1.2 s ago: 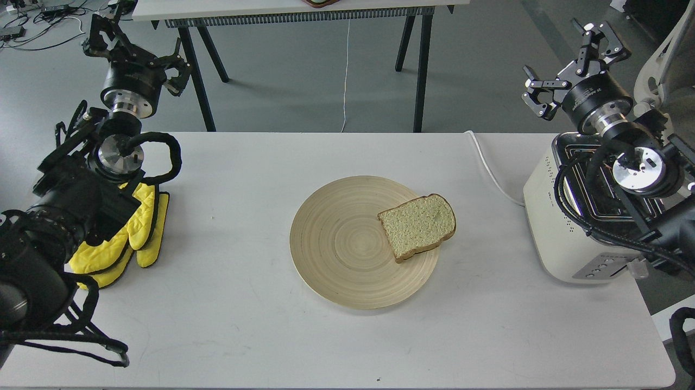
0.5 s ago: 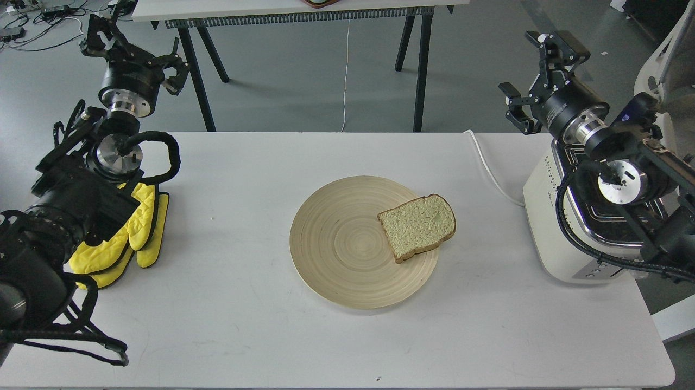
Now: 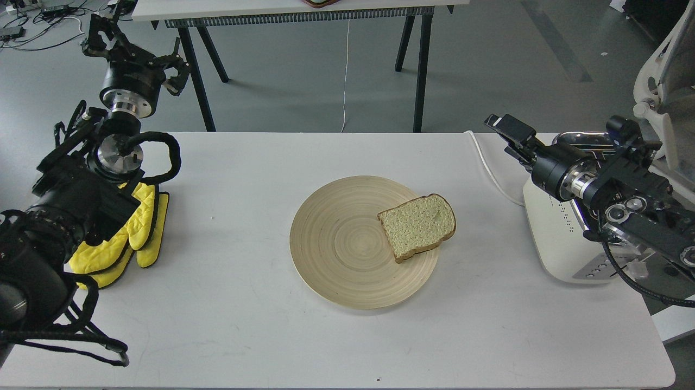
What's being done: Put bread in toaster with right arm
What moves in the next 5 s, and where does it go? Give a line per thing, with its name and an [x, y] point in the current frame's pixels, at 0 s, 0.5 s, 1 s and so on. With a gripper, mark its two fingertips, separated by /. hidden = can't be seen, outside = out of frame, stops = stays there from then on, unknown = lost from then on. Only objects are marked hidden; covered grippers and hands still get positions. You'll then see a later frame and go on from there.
slice of bread: [417, 226] [417, 226] [416, 226] [414, 226] [416, 220] [461, 180] [566, 101] [634, 137] [628, 159] [612, 172] [593, 184]
robot's right gripper: [488, 130]/[506, 150] [461, 186]/[479, 201] [444, 202]/[459, 214] [443, 211]/[454, 219] [444, 215]/[445, 216] [480, 155]/[481, 155] [621, 75]/[622, 75] [673, 113]/[673, 113] [667, 137]/[668, 137] [628, 147]/[656, 151] [582, 56]/[603, 89]

